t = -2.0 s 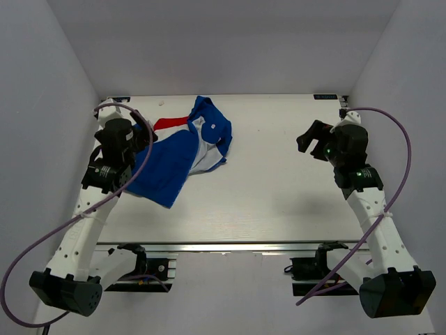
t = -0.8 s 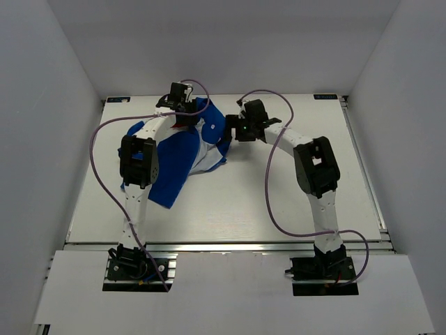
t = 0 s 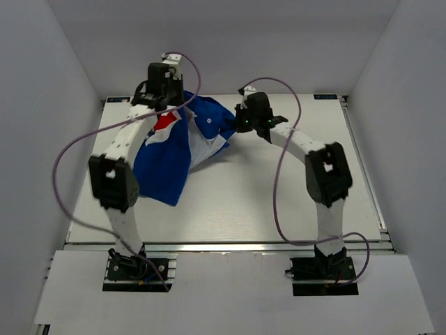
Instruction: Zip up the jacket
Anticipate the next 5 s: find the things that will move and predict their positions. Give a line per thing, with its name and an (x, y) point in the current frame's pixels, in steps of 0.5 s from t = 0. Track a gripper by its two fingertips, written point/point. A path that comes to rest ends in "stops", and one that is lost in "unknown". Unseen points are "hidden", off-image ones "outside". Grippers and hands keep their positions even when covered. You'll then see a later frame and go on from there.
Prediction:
blue, white and red hooded jacket: (179, 147) (226, 102) (241, 153) (229, 148) (233, 144) (233, 144) (233, 144) (233, 144) (233, 144) (223, 144) (223, 144)
robot's left gripper: (183, 97)/(183, 97) (145, 75)/(145, 75) (151, 78)/(151, 78) (193, 102)/(194, 102) (185, 107)/(204, 104) (173, 157)/(191, 150) (175, 178)/(193, 170) (174, 174)/(192, 166) (173, 174)/(191, 166) (167, 176)/(186, 168) (167, 181)/(186, 173)
robot's right gripper: (234, 124)/(234, 124) (291, 69)/(291, 69) (329, 37)/(329, 37) (261, 72)/(262, 72) (262, 109)/(282, 110) (298, 155)/(312, 163) (297, 156)/(297, 156) (294, 150)/(302, 155) (293, 159)/(293, 159) (238, 152)/(243, 151) (243, 163)/(262, 160)

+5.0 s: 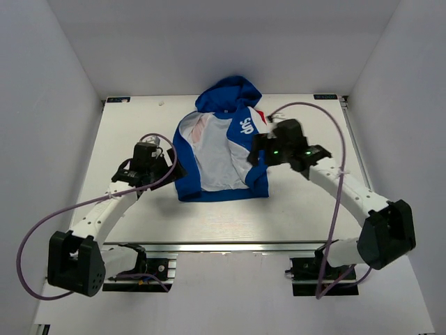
blue, white and red hooded jacket: (223, 144) (223, 144) (223, 144) (229, 142) (232, 144) (232, 144) (232, 144) (232, 144) (232, 144) (231, 144) (229, 148)
robot's left gripper: (167, 181)/(186, 173) (174, 181)/(192, 173) stops
robot's right gripper: (248, 160)/(267, 158) (256, 164)/(268, 171) (258, 162)/(258, 162) (284, 140)/(284, 140) (275, 164)/(290, 167) (283, 172)/(295, 180) (281, 161)/(290, 170) (284, 160)/(291, 167) (288, 161)/(288, 161) (252, 167)/(252, 167) (240, 212)/(240, 211)

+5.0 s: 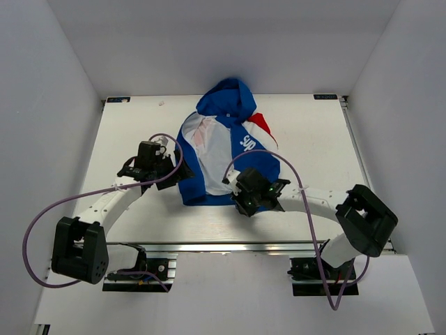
robot's left gripper: (176, 183)/(194, 175) (179, 183)/(198, 176) (189, 189)/(207, 186) (198, 195)/(198, 195) (205, 191)/(205, 191) (208, 217)/(208, 217) (200, 218)/(218, 216) (196, 200)/(218, 198) stops
robot's right gripper: (240, 212)/(240, 211) (235, 197)/(252, 185) (256, 182)/(275, 181) (257, 185)/(276, 185) (251, 190)/(269, 188) (245, 201)/(263, 195) (242, 207)/(261, 200) (238, 212)/(257, 205) (237, 211)/(255, 204) stops

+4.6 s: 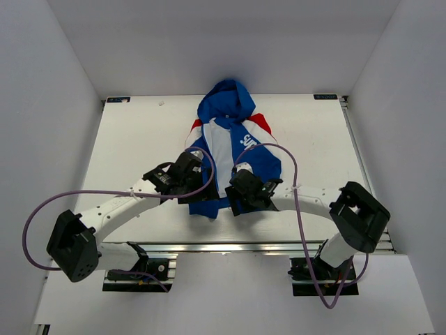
robot's left gripper: (196, 200)/(218, 198) (195, 200)/(216, 198) (191, 200)/(213, 197) (194, 201)/(216, 199) (222, 194)/(238, 194) (245, 194)/(246, 194) (248, 194)/(248, 194) (249, 196)/(249, 196) (250, 194)/(250, 194) (249, 193)/(249, 193) (241, 195)/(252, 195)
robot's right gripper: (235, 210)/(254, 202) (233, 210)/(252, 202) (238, 201)/(242, 200) (245, 205)/(245, 205) (240, 202)/(240, 202) (247, 204)/(247, 204) (246, 203)/(252, 201) (247, 204)/(253, 203) (246, 203)/(249, 203) stops

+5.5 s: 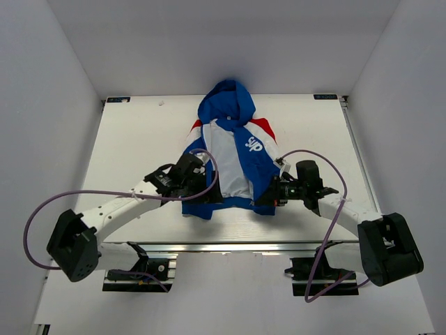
robot's left gripper: (202, 202)/(223, 201) (197, 217)/(212, 216) (200, 215)/(210, 214) (206, 213)/(206, 213) (215, 206)/(215, 206) (233, 185)/(233, 185) (248, 186)/(248, 186) (243, 184)/(243, 184) (232, 180)/(232, 180) (225, 178)/(225, 178) (232, 173)/(232, 173)
robot's right gripper: (255, 202)/(255, 202) (256, 203)/(256, 203) (257, 204)/(257, 204) (257, 203)/(257, 203) (255, 203)/(255, 203) (249, 193)/(249, 193) (246, 188)/(246, 188) (252, 177)/(252, 177) (255, 168)/(255, 168) (271, 164)/(271, 164) (252, 184)/(252, 184)

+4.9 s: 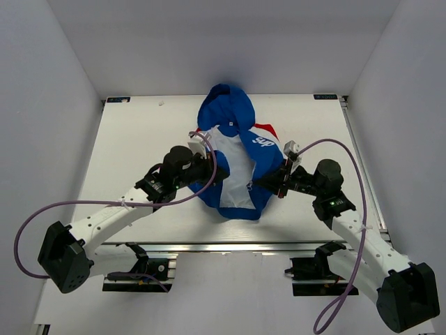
blue, white and red hooded jacket: (235, 155) (235, 157) (234, 158) (234, 159) (234, 160) (234, 160) (234, 161) (234, 162) stops
robot's left gripper: (228, 174)/(228, 174) (239, 177)/(239, 177) (240, 180)/(240, 180) (242, 179)/(242, 179) (242, 180)/(242, 180) (242, 180)/(242, 180) (242, 180)/(242, 180) (242, 181)/(242, 181) (242, 181)/(242, 181) (242, 181)/(242, 181) (243, 184)/(243, 184)

